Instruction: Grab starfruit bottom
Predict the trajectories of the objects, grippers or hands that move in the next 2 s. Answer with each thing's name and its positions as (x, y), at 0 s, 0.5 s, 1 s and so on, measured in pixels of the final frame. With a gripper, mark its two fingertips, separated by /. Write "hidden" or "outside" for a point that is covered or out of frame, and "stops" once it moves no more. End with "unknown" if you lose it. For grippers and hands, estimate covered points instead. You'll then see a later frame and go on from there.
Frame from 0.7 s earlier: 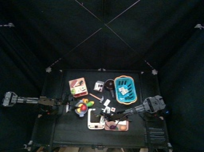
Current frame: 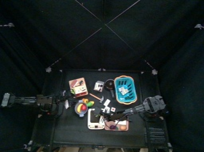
robot's left gripper: (76, 95)/(78, 102) (72, 91)/(74, 98) (74, 89)/(75, 96) stops

